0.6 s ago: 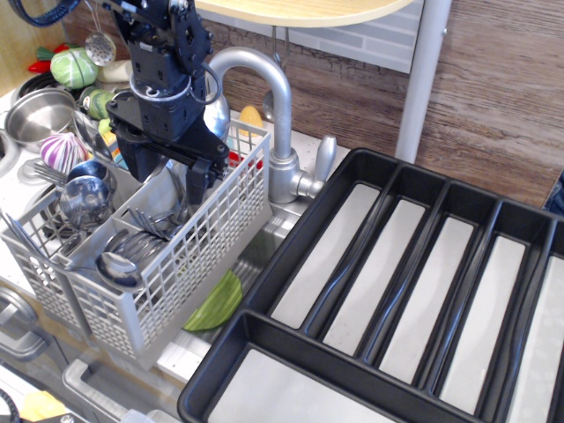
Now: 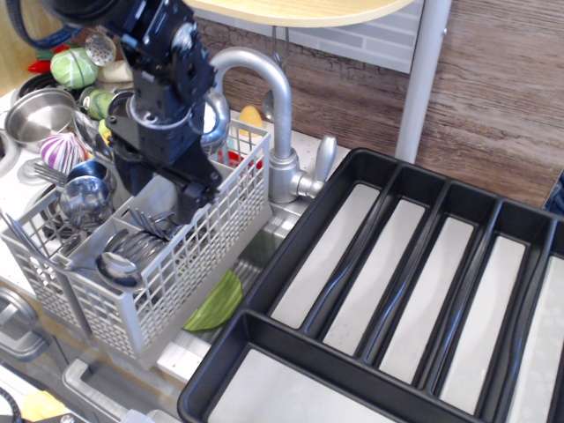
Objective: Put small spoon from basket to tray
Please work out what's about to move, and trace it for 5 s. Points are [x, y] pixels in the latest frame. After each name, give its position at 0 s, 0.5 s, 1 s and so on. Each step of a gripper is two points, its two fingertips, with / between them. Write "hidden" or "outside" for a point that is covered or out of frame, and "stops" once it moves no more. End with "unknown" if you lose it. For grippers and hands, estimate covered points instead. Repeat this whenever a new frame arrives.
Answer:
small metal spoon: hidden hidden hidden hidden hidden hidden [179, 139] [275, 155] [286, 161] [278, 219] [271, 238]
large shiny spoon: [204, 148] [204, 148] [204, 148] [204, 148] [204, 148] [204, 148] [204, 148] [214, 156] [220, 160] stops
black robot gripper: [133, 193]/[183, 221] [130, 195]/[178, 226] [128, 197]/[173, 231] [135, 204]/[166, 230] [147, 217]/[157, 223] [151, 163]/[161, 168] [154, 109]/[165, 114] [249, 97]/[261, 102] [261, 104]/[272, 109] [256, 175]/[266, 181] [248, 200]/[259, 205]

